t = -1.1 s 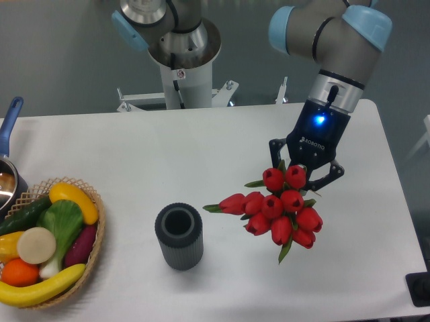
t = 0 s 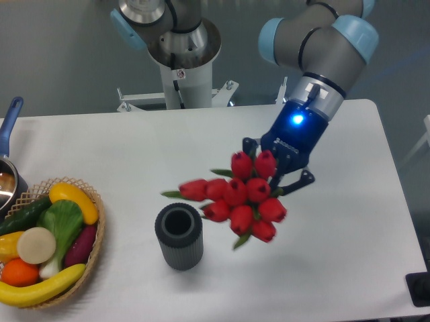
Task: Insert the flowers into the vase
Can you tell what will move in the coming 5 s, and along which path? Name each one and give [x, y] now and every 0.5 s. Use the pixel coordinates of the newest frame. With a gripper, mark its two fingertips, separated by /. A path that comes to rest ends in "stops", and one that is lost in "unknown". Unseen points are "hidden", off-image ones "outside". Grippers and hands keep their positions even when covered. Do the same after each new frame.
red tulip bouquet: [236, 197] [201, 162] [177, 153] [163, 159] [162, 174] [164, 188] [167, 204] [167, 211] [167, 218] [174, 218] [185, 214]
gripper: [255, 210]/[246, 204] [219, 186]/[211, 179] [182, 177]/[175, 169] [170, 193]/[163, 185] [168, 200]/[162, 191] [169, 207]/[163, 199] [168, 222]/[162, 213] [167, 228]/[161, 219] [168, 231]/[161, 221] [185, 237]/[167, 214] [196, 239]/[170, 205]

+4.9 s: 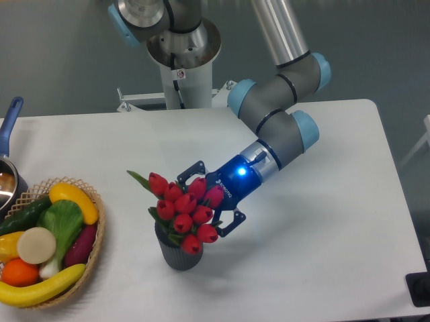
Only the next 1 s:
gripper: [191, 238]/[168, 208] [212, 230]/[182, 196] [216, 220]/[185, 190]

